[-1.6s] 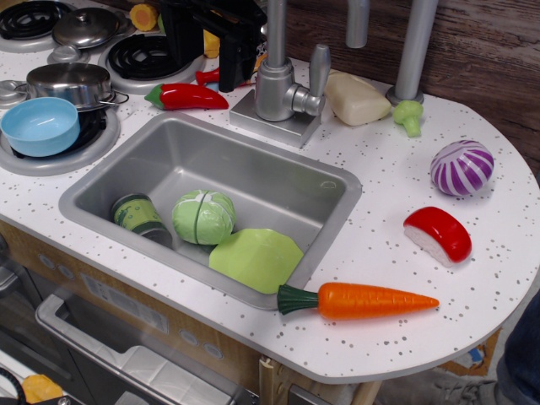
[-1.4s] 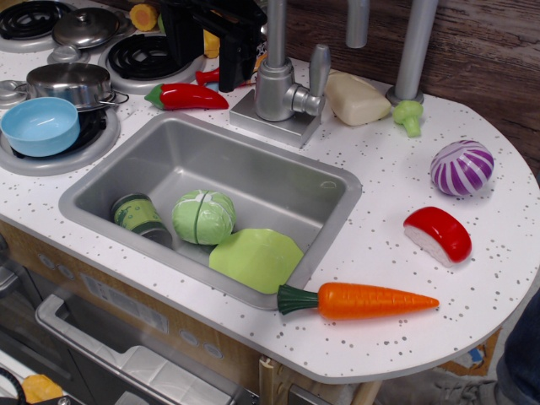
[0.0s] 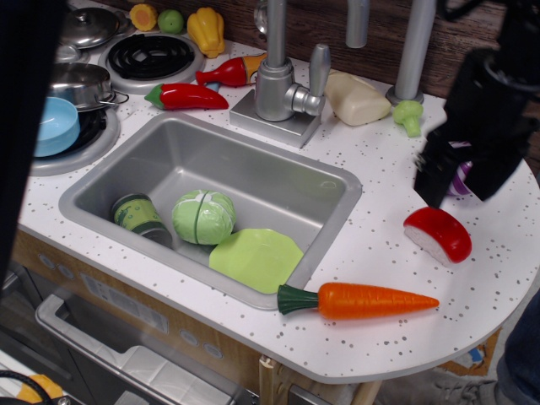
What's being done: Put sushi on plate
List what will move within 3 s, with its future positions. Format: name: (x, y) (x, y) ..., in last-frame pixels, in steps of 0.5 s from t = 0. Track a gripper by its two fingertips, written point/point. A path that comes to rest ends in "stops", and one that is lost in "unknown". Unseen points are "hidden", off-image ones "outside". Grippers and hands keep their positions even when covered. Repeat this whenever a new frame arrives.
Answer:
red and white sushi: (437, 236) (437, 236) (437, 236) (383, 207) (304, 188) (253, 213) (248, 224)
black robot gripper: (431, 206)/(483, 199) (425, 226)/(472, 215) (418, 247)/(460, 231) (359, 221)/(403, 215) (280, 195)/(326, 204) (235, 214)/(274, 230) (229, 224)/(268, 240)

